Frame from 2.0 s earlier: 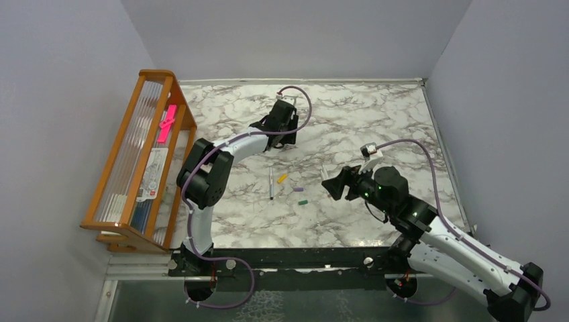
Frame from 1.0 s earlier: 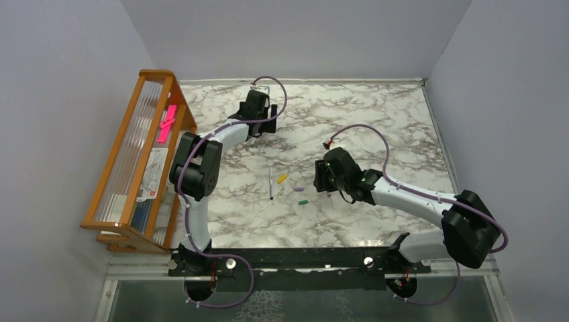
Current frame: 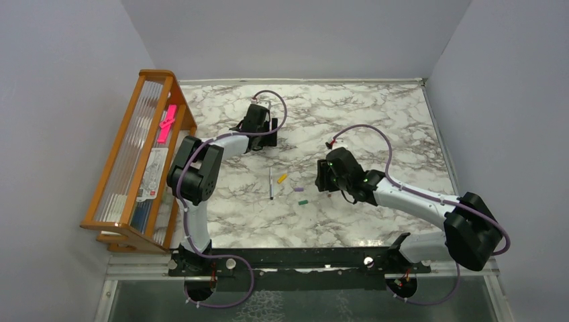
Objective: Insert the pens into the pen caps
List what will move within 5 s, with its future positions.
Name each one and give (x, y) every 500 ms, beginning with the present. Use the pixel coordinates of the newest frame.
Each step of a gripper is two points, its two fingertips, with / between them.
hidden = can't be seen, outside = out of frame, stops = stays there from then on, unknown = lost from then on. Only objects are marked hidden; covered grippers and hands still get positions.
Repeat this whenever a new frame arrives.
white pen with purple tip: (326, 181) (326, 181) hidden hidden (318, 153) (317, 154) (317, 157) (316, 155) (317, 152) (317, 149) (308, 146)
robot's left gripper: (259, 140)/(276, 141) (260, 147)/(276, 147) (262, 137)/(277, 136) (267, 137)/(283, 136) (308, 144)/(314, 154) (320, 150)/(323, 161) (328, 154)/(328, 155) (329, 148)/(330, 150) (327, 146)/(328, 152) (326, 146)/(327, 151) (326, 146)/(327, 148)
robot's right gripper: (317, 181)/(328, 180) (321, 180)/(329, 179) (320, 188)/(329, 187) (322, 184)/(324, 184) (319, 157)/(320, 157) (318, 161)/(319, 160) (318, 165)/(319, 162) (318, 167)/(319, 165) (318, 166)/(319, 165) (315, 163)/(316, 162) (315, 162)/(316, 160)

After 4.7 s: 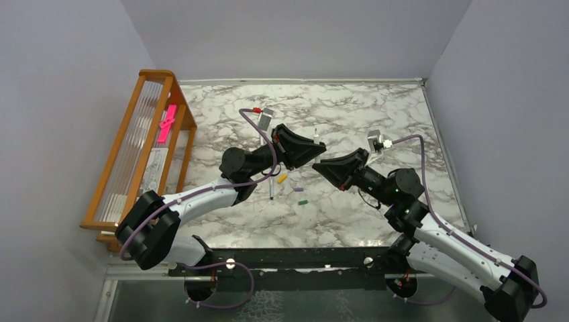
white pen with purple tip: (317, 148) (302, 144) (287, 141) (283, 143) (283, 146) (283, 147) (283, 147) (283, 147) (282, 147) (293, 154) (311, 165)
robot's left gripper: (326, 146)/(326, 148) (321, 143)/(321, 144) (291, 129)/(292, 130) (289, 139)/(290, 140) (288, 142)/(290, 142) (288, 142)/(290, 143) (288, 142)/(290, 143) (288, 142)/(290, 143) (287, 142)/(289, 143) (287, 138)/(288, 139) (320, 163)/(321, 164)
robot's right gripper: (315, 162)/(316, 161) (313, 167)/(318, 159) (305, 183)/(306, 183) (295, 185)/(302, 180) (295, 190)/(304, 184) (290, 193)/(299, 186) (287, 200)/(296, 194) (287, 190)/(297, 186) (294, 188)/(295, 187) (307, 180)/(309, 179) (330, 146)/(331, 146)

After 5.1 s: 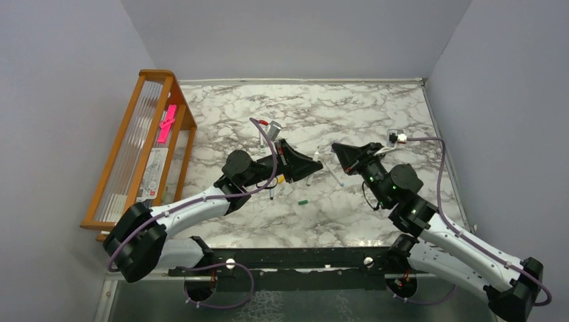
white pen with purple tip: (313, 166) (321, 165) (322, 165) (323, 165) (324, 167) (325, 167) (327, 166) (329, 164) (330, 162) (330, 166) (326, 167)
robot's left gripper: (322, 163)/(323, 164) (330, 163)/(331, 165) (332, 163)/(333, 165) (332, 163)/(333, 165) (333, 165)/(333, 166) (333, 166)/(334, 167) (334, 163)/(335, 165) (338, 160)/(339, 161) (339, 157)/(340, 159) (341, 164)/(342, 167) (336, 165)/(336, 167)
robot's right gripper: (335, 143)/(336, 143) (336, 140)/(337, 140) (332, 140)/(333, 140) (333, 139)/(334, 139) (334, 139)/(335, 139) (332, 140)/(333, 140) (331, 141)/(332, 141) (334, 143)/(335, 142) (340, 148)/(345, 145) (341, 142)/(351, 137) (331, 142)/(340, 135)

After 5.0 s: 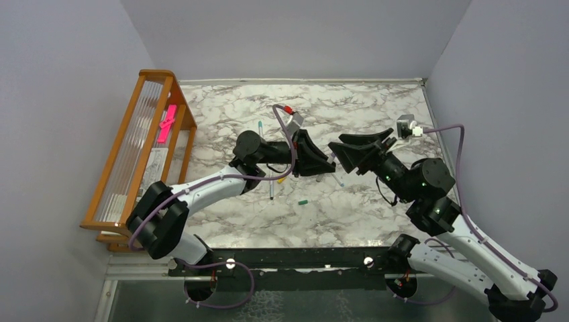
white pen with purple tip: (325, 167) (326, 161) (325, 162) (324, 165) (324, 166) (324, 165) (323, 165) (323, 165) (320, 159) (304, 146) hidden
purple pen cap: (333, 156) (334, 144) (334, 145) (331, 150) (330, 154) (330, 156) (329, 156) (330, 155) (328, 148) (325, 141) hidden
robot's left gripper: (336, 165)/(336, 168) (335, 161)/(334, 163) (335, 162)/(334, 164) (334, 164)/(333, 167) (334, 166)/(333, 168) (333, 165)/(331, 168) (334, 164)/(333, 167) (333, 160)/(332, 162) (335, 151)/(334, 153) (314, 140)/(316, 140) (279, 138)/(282, 138)
robot's right gripper: (331, 142)/(340, 135) (328, 146)/(335, 140) (323, 146)/(330, 140) (324, 145)/(329, 140) (326, 144)/(327, 143) (324, 146)/(325, 145) (323, 146)/(324, 144) (326, 145)/(327, 143) (332, 155)/(338, 152) (347, 172)/(358, 174) (340, 178)/(351, 180)

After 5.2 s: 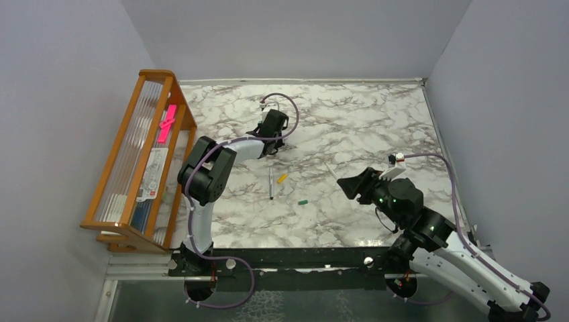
robot's left gripper: (274, 140)/(277, 140) (265, 133)/(268, 133) (263, 133)/(270, 133) (259, 131)/(271, 130) (255, 133)/(271, 133) (258, 134)/(269, 134) (258, 134)/(268, 134) (257, 134)/(270, 134) (254, 138)/(271, 137) (262, 130)/(279, 127) (277, 135)/(291, 131)
robot's right gripper: (339, 180)/(350, 181) (339, 180)/(349, 181) (338, 181)/(348, 182) (335, 182)/(345, 183) (334, 182)/(344, 183) (334, 182)/(344, 183) (333, 183)/(342, 184) (330, 186)/(342, 188) (317, 166)/(334, 164) (325, 172)/(337, 170) (329, 179)/(331, 179)

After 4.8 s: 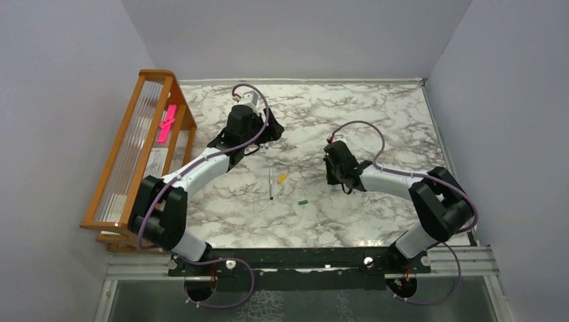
white pen with green tip: hidden (325, 160) (324, 154) (322, 149) (321, 144) (323, 141) (325, 138) (326, 136) (326, 133) (326, 131) (319, 122)
robot's left gripper: (267, 132)/(284, 129) (298, 139)/(308, 138) (317, 137)/(325, 139) (325, 131)/(326, 132) (330, 124)/(330, 124) (331, 121)/(332, 121) (332, 119)/(335, 120) (333, 126)/(334, 128) (333, 128)/(333, 129) (333, 131)/(333, 131) (327, 123)/(327, 124)
robot's right gripper: (328, 177)/(331, 177) (326, 160)/(327, 160) (317, 149)/(318, 148) (316, 148)/(318, 147) (316, 149)/(321, 147) (319, 149)/(322, 147) (323, 146)/(324, 145) (322, 141)/(323, 140) (321, 138)/(322, 138) (322, 137)/(323, 136) (319, 145)/(326, 141)

